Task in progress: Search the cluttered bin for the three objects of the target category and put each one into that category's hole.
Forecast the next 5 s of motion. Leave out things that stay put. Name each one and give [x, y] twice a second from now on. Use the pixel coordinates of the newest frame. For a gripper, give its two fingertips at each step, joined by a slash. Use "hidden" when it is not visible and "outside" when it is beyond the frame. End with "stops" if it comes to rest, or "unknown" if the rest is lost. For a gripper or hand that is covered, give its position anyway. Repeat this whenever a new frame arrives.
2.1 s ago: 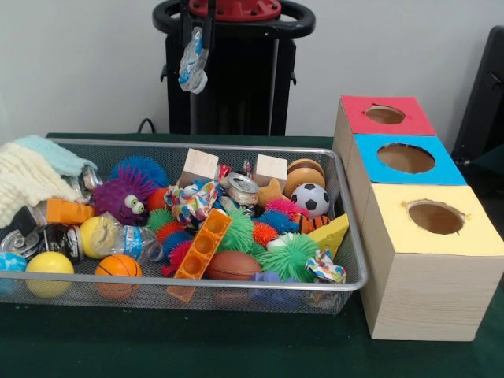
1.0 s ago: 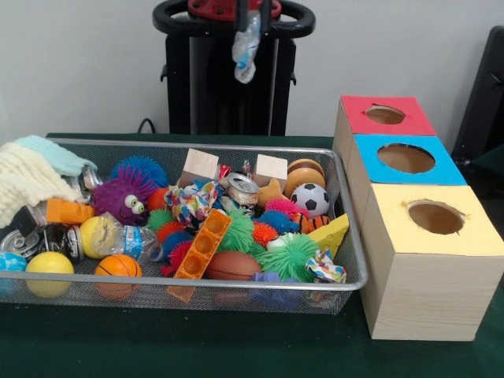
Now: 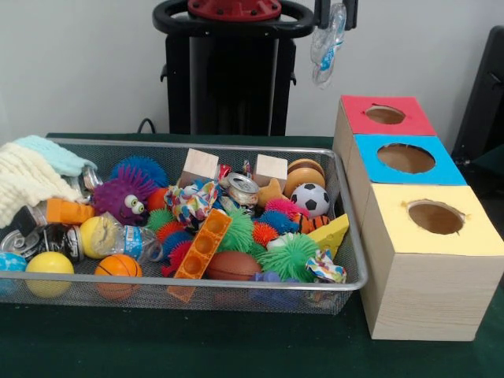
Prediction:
crushed clear plastic bottle with blue label: [328, 45] [351, 53] [376, 70] [380, 98] [397, 115] [442, 121] [437, 137] [411, 149] [395, 150] [389, 144] [416, 136]
gripper: [336, 24]/[327, 23] [360, 30]/[350, 29] [384, 47]/[374, 46] [386, 81]/[376, 80] [395, 99]/[386, 98] [455, 104]/[445, 104] [439, 122]/[429, 122] [413, 134]/[404, 133] [399, 136]/[391, 136] [393, 130]/[385, 130] [422, 123]/[414, 123]

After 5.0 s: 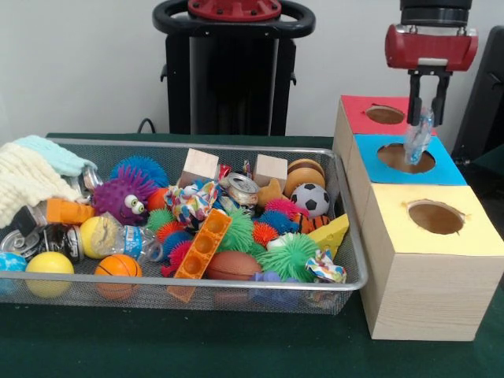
crushed clear plastic bottle with blue label: [419, 135] [428, 136] [409, 146] hidden hidden hidden hidden hidden hidden hidden hidden
gripper: [422, 123]/[414, 123] [441, 120]/[426, 120] [440, 123]/[408, 121] [424, 129]/[393, 126] [421, 121]/[387, 118] [356, 128]/[317, 122] [246, 160]/[210, 151] [156, 195]/[127, 183] [134, 220]/[107, 207] [132, 243]/[109, 228] [125, 268]/[105, 251]

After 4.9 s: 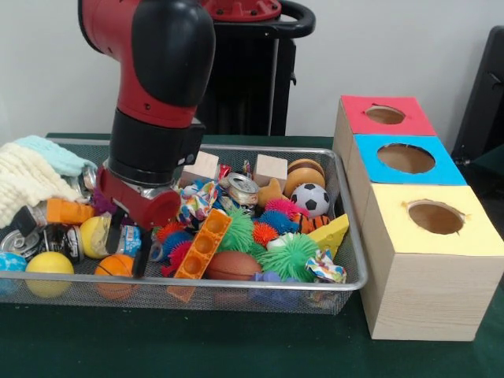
gripper: [128, 267]/[108, 251] [126, 264]/[105, 246] [129, 236]/[107, 219] [112, 208]/[92, 191] [97, 191]/[81, 175] [102, 211]/[89, 195] [114, 214]/[100, 198] [148, 207]/[130, 192] [158, 204]/[140, 190] [146, 210]/[128, 195] [122, 225]/[106, 209]

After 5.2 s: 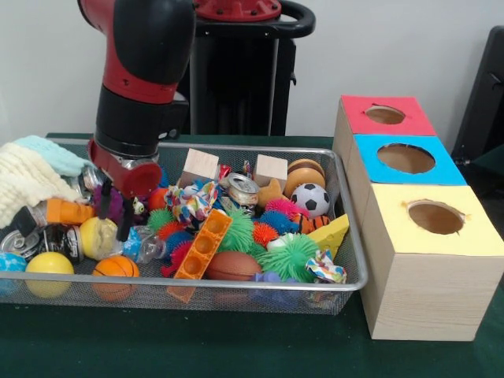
crushed clear plastic bottle with blue label: [128, 243] [135, 242] [141, 249] [148, 248] [146, 248] [138, 251] [135, 249] [133, 249] [135, 252] [139, 257] [140, 258]
small orange basketball: [116, 278] [153, 269] [165, 276] [175, 278] [172, 278] [166, 276] [159, 274] [156, 275] [163, 278] [170, 279] [172, 280]
long orange toy brick: [199, 255] [199, 255] [205, 253] stops
gripper: [116, 231]/[100, 214] [105, 254]/[91, 237] [127, 275]/[112, 259] [147, 264]/[129, 248] [157, 251]/[137, 235] [146, 247]/[126, 230] [131, 249]/[112, 231] [125, 252]/[107, 234] [127, 267]/[109, 249] [126, 271]/[107, 253] [130, 279]/[111, 261]

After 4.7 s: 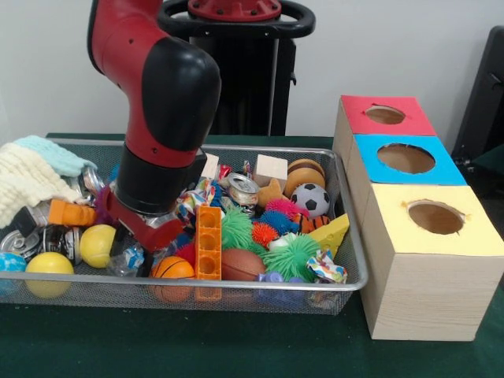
crushed clear plastic bottle with blue label: [140, 258] [141, 257] [144, 256] [149, 248] [151, 226] [184, 199] [240, 153] [291, 105] [324, 91] [345, 93] [350, 95]
gripper: [130, 277]/[111, 259] [130, 277]/[113, 261] [133, 274]/[116, 258] [138, 265]/[122, 250] [134, 235]/[120, 223] [161, 205]/[145, 194] [233, 154]/[212, 145] [288, 104]/[266, 97] [320, 91]/[298, 84] [337, 93]/[316, 86] [344, 98]/[324, 91]

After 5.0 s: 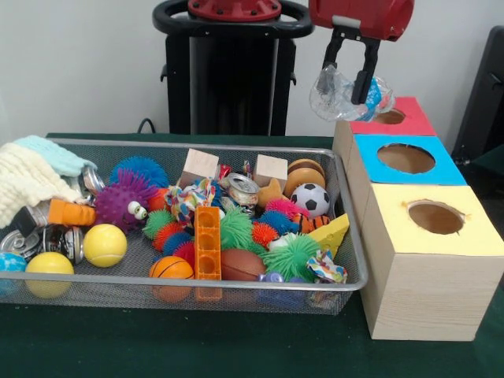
crushed clear plastic bottle with blue label: [350, 95] [362, 121] [360, 129] [351, 114] [349, 101] [348, 100] [350, 106] [350, 106] [351, 105] [354, 103] [376, 98]
gripper: [343, 96]/[322, 89] [356, 115]/[335, 107] [359, 129]/[340, 121] [346, 119]/[328, 109] [347, 97]/[328, 87] [345, 91]/[327, 81] [347, 98]/[330, 88] [348, 98]/[331, 88] [350, 95]/[334, 85] [349, 95]/[334, 84] [366, 92]/[351, 81]

